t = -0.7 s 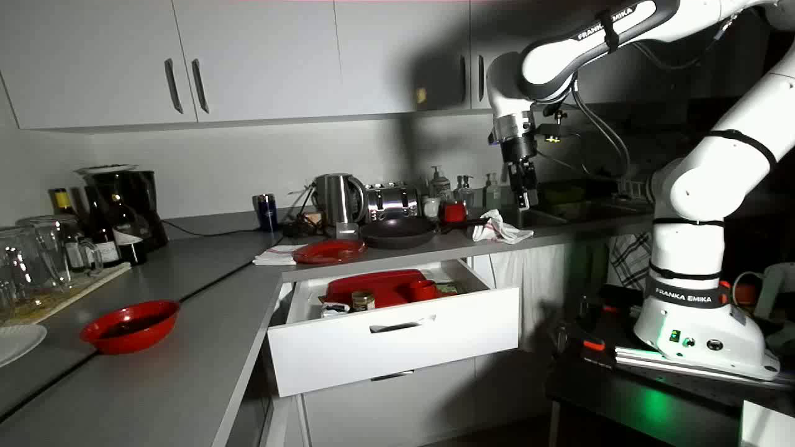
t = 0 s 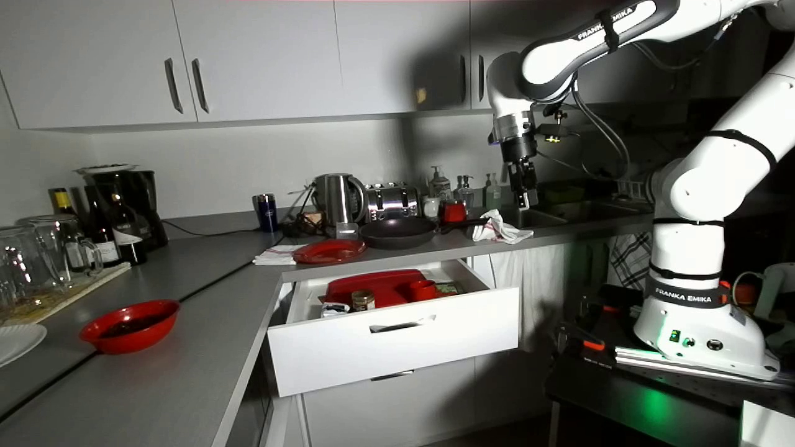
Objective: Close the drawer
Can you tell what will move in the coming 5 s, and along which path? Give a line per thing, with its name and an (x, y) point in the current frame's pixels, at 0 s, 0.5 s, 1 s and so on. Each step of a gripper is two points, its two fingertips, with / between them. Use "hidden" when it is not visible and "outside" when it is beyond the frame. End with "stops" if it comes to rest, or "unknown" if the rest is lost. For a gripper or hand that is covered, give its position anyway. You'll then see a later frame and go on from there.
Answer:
black robot gripper: (522, 210)/(533, 206) (520, 212)/(532, 208) (517, 215)/(529, 212) (504, 228)/(519, 226) (491, 241)/(509, 241) (480, 254)/(501, 256) (474, 269)/(499, 270) (473, 285)/(500, 284) (473, 300)/(502, 298) (471, 310)/(504, 307) (468, 313)/(502, 310)

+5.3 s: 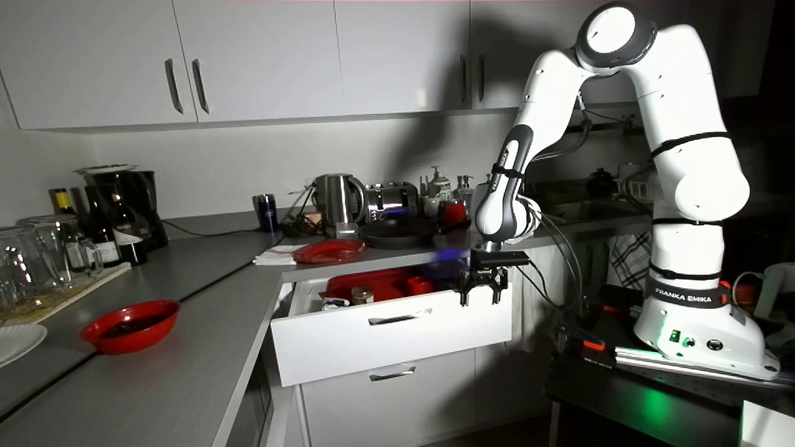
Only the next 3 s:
white drawer: (389, 318) (385, 307) (383, 295) (382, 289) stops
black robot gripper: (463, 305)/(496, 303) (460, 286)/(490, 284) (455, 266)/(484, 266) (449, 262)/(477, 262) (454, 259)/(479, 258) (471, 249)/(490, 245) (489, 239)/(501, 232)

